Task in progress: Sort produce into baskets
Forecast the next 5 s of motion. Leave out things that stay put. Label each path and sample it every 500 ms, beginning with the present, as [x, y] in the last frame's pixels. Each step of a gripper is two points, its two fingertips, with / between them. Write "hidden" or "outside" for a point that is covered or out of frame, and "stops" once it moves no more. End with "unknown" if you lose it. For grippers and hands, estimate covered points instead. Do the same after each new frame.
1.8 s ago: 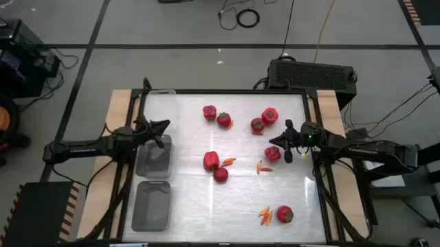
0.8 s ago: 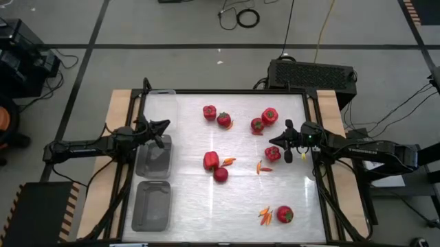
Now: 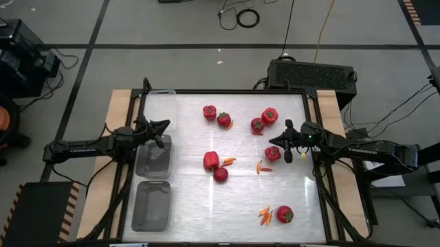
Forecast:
robot's left gripper: [170, 121]/[170, 122] [170, 121]/[170, 122] [170, 121]/[170, 122] [170, 121]/[170, 122] [170, 121]/[170, 122] [170, 121]/[170, 122] [168, 118]/[169, 119] [158, 108]/[159, 109] [169, 108]/[170, 109] [181, 118]/[184, 128] [180, 114]/[185, 129]
robot's right gripper: [268, 141]/[268, 141] [268, 141]/[268, 141] [268, 141]/[268, 141] [268, 141]/[268, 141] [268, 141]/[268, 141] [268, 141]/[268, 141] [267, 134]/[267, 134] [266, 125]/[266, 125] [262, 115]/[262, 115] [263, 124]/[269, 117] [263, 139]/[271, 134]

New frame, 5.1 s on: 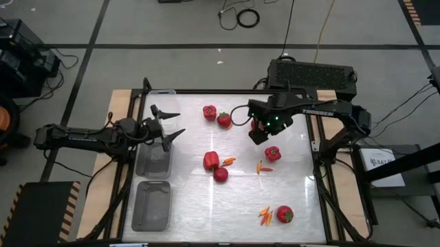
small red bell pepper: [272, 154] [272, 154] [272, 154] [273, 154] [273, 154] [264, 146] [229, 126] [187, 109] [173, 111] [165, 114] [166, 119]
robot's left gripper: [180, 114]/[185, 129] [181, 114]/[185, 129] [181, 114]/[185, 129] [181, 114]/[185, 129] [181, 115]/[186, 130] [172, 111]/[179, 124] [144, 96]/[158, 101] [136, 94]/[151, 98] [132, 93]/[147, 96] stops
robot's right gripper: [262, 141]/[271, 136] [259, 148]/[266, 141] [262, 152]/[273, 142] [265, 158]/[278, 147] [267, 160]/[278, 150] [264, 156]/[272, 148] [216, 127]/[222, 117] [183, 112]/[187, 102] [162, 111]/[167, 102] [161, 115]/[165, 105] [161, 115]/[167, 103]

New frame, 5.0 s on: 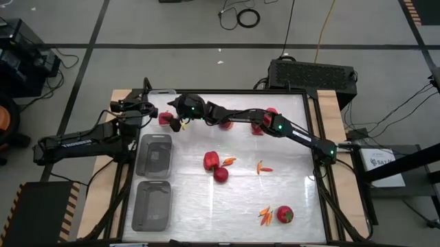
robot's left gripper: [133, 93]/[148, 95] [138, 93]/[152, 97] [170, 105]/[177, 116] [171, 106]/[178, 118] [170, 104]/[178, 115] [172, 101]/[179, 113] [176, 103]/[183, 115] [177, 103]/[185, 115] [159, 97]/[168, 108] [146, 92]/[158, 99] [146, 92]/[158, 99]
robot's right gripper: [161, 115]/[167, 103] [184, 113]/[190, 101] [226, 121]/[231, 108] [237, 118]/[240, 105] [263, 106]/[270, 94] [271, 115]/[279, 104] [265, 115]/[276, 107] [263, 118]/[275, 111] [262, 116]/[276, 110] [261, 119]/[275, 114] [264, 116]/[273, 113]

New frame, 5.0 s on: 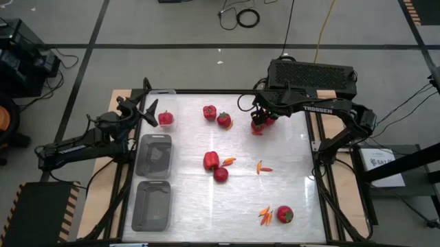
round red bell pepper: [269, 117] [269, 117] [269, 117] [268, 116] [250, 97] [201, 100] [169, 100] [161, 100] [162, 101] [164, 102] [166, 103]
robot's left gripper: [146, 92]/[158, 99] [146, 92]/[158, 99] [146, 92]/[158, 99] [146, 92]/[158, 99] [146, 92]/[158, 99] [146, 92]/[158, 99] [145, 92]/[158, 99] [144, 91]/[157, 98] [144, 91]/[157, 98] [145, 91]/[157, 99] [164, 105]/[168, 119]
robot's right gripper: [264, 116]/[273, 113] [266, 113]/[272, 111] [268, 116]/[273, 114] [270, 115]/[271, 115] [250, 100]/[250, 100] [201, 105]/[201, 104] [170, 100]/[171, 100] [168, 100]/[170, 98] [176, 101]/[179, 98] [210, 115]/[214, 112] [225, 152]/[230, 147]

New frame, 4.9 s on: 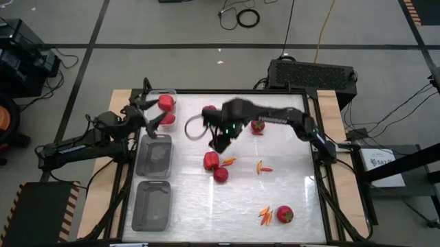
large red bell pepper: [211, 161] [211, 161] hidden [211, 161] [211, 161] [211, 161] [211, 161] [211, 161] [210, 161] [189, 135] [174, 112]
robot's left gripper: [161, 100]/[167, 113] [166, 124]/[161, 140] [171, 131]/[165, 146] [173, 130]/[169, 145] [173, 122]/[172, 138] [172, 117]/[176, 131] [173, 116]/[177, 130] [174, 116]/[178, 130] [166, 106]/[174, 118] [144, 96]/[158, 102] [135, 93]/[149, 96]
robot's right gripper: [225, 144]/[230, 139] [227, 176]/[233, 171] [216, 159]/[222, 153] [202, 148]/[216, 140] [200, 149]/[214, 140] [202, 154]/[216, 147] [203, 156]/[219, 151] [203, 160]/[218, 155] [203, 162]/[215, 156] [181, 138]/[191, 131] [165, 106]/[174, 99]

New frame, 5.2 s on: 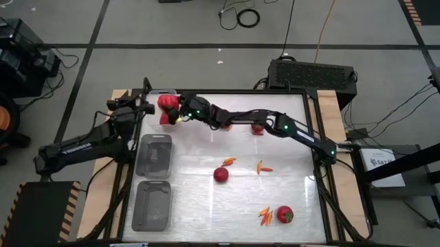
large red bell pepper: [170, 104] [165, 113] [155, 115] stops
small red bell pepper: hidden [210, 113] [210, 113] [210, 113] [210, 113] [209, 114] [208, 116] [206, 119] [202, 119] stops
robot's left gripper: [129, 90]/[144, 92] [130, 87]/[145, 88] [130, 86]/[144, 88] [136, 87]/[150, 90] [149, 88]/[162, 94] stops
robot's right gripper: [162, 104]/[171, 97] [158, 112]/[166, 104] [158, 114]/[167, 104] [176, 109]/[185, 98] [202, 110]/[214, 102] [201, 113]/[213, 106] [201, 116]/[212, 108] [201, 118]/[211, 112] [196, 116]/[202, 111] [193, 110]/[199, 106] [191, 111]/[200, 105]

